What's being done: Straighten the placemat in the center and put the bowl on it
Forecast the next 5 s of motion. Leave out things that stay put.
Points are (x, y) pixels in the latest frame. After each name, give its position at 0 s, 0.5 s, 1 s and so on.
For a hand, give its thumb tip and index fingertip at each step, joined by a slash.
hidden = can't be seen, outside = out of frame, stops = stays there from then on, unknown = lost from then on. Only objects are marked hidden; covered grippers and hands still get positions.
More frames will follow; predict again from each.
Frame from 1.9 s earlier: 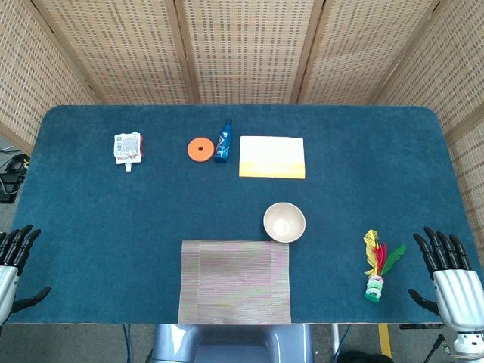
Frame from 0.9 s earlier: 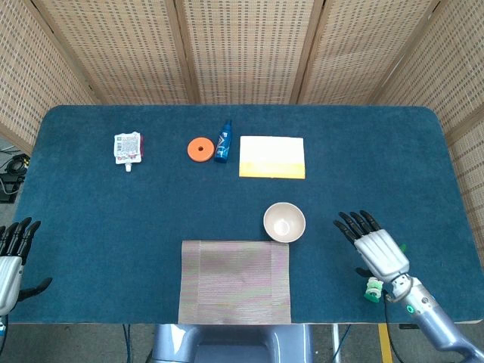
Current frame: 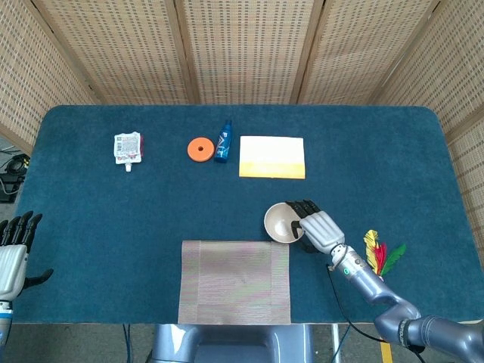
beige bowl: (285, 222) (303, 191) (373, 177) (376, 190) (377, 195) stops
left robot hand: (53, 271)/(42, 215) (51, 270)/(40, 214) (53, 271)/(42, 215) (59, 269)/(50, 214) (107, 282)/(122, 244) (153, 306)/(180, 287) (174, 319)/(202, 304) (182, 322)/(211, 307) (189, 320)/(213, 308) (194, 318)/(213, 309) (198, 315)/(207, 310)
right robot hand: (304, 245)/(296, 236) (313, 214)/(311, 204) (377, 198)/(377, 190) (380, 219)/(378, 179) (396, 246)/(402, 192) (406, 262)/(415, 208) stops

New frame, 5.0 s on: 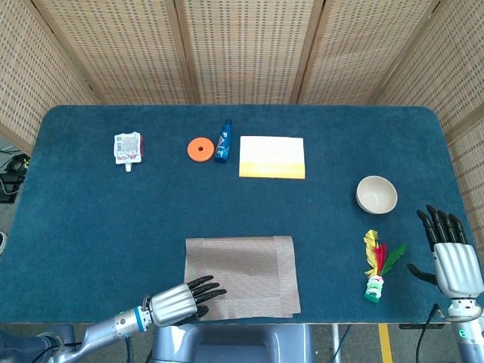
brown woven placemat: (241, 278) (243, 276) (238, 273) (231, 250) (221, 230) (216, 227) (216, 227) (216, 227) (216, 227) (216, 226) (218, 235)
left robot hand: (198, 315)/(207, 310) (200, 311)/(209, 305) (197, 261)/(207, 249) (173, 206)/(180, 192) (141, 185)/(140, 149) (108, 204)/(100, 151) (80, 227)/(69, 171) (75, 235)/(62, 179) stops
right robot hand: (408, 265)/(417, 210) (408, 265)/(418, 210) (407, 266)/(416, 211) (405, 266)/(414, 212) (401, 268)/(406, 214) (371, 271)/(358, 223) (328, 277)/(298, 241) (302, 279)/(267, 250) (292, 272)/(257, 244) (277, 268)/(252, 245) (271, 273)/(260, 263)

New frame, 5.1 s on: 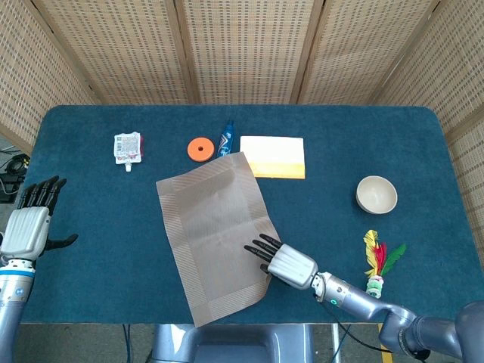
brown woven placemat: (219, 237) (234, 232) (256, 216) (271, 209) (275, 209) (275, 209) (275, 209) (275, 209) (277, 210) stops
white and yellow booklet: (272, 157) (272, 157) (273, 153) (275, 145) stops
left robot hand: (77, 236)/(66, 180) (79, 237)/(70, 181) (77, 235)/(66, 179) (80, 236)/(72, 181) (94, 239)/(90, 186) (142, 241)/(154, 202) (176, 241)/(196, 210) (193, 239)/(214, 212) (203, 234)/(221, 214) (209, 227)/(218, 217) (207, 226)/(213, 222)
right robot hand: (271, 275)/(262, 267) (292, 247)/(286, 241) (296, 189)/(276, 177) (317, 181)/(293, 166) (340, 207)/(318, 181) (378, 244)/(374, 199) (393, 260)/(399, 206) stops

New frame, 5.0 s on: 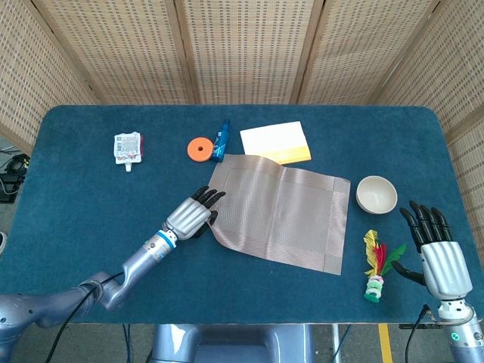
beige bowl: (377, 195) (377, 195) (377, 195) (377, 195) (377, 195) (377, 195) (377, 195) (377, 195) (375, 194) (353, 195) (284, 216)
brown woven placemat: (276, 213) (260, 230) (232, 245) (223, 250) (217, 253) (212, 254) stops
left robot hand: (207, 226)/(213, 222) (192, 253)/(197, 248) (164, 276)/(170, 271) (156, 282)/(162, 278) (145, 287)/(158, 268) (127, 284)/(151, 234) (106, 251)/(108, 194) (99, 247)/(98, 191) (95, 244)/(93, 187) stops
right robot hand: (392, 262)/(401, 208) (390, 266)/(398, 212) (388, 268)/(394, 216) (388, 268)/(394, 215) (389, 268)/(395, 215) (392, 264)/(398, 211) (400, 248)/(404, 198) (391, 233)/(392, 197) (370, 222)/(367, 200) (349, 218)/(348, 208) (288, 240)/(287, 232)

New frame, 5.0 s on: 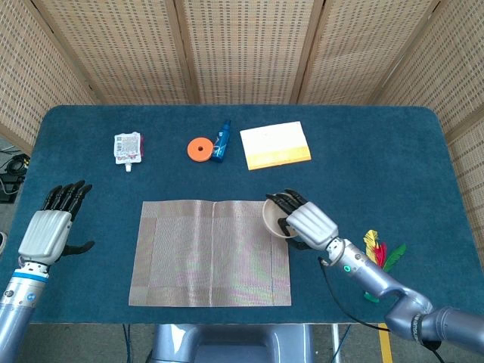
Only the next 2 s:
beige bowl: (284, 216) (236, 242) (228, 247) stops
left robot hand: (94, 243)/(92, 185) (92, 241)/(90, 184) (92, 241)/(90, 184) (92, 241)/(88, 184) (73, 254)/(64, 198)
right robot hand: (288, 240)/(287, 232) (246, 264)/(242, 258) (239, 268)/(234, 262) (267, 262)/(226, 229) (366, 240)/(351, 192)

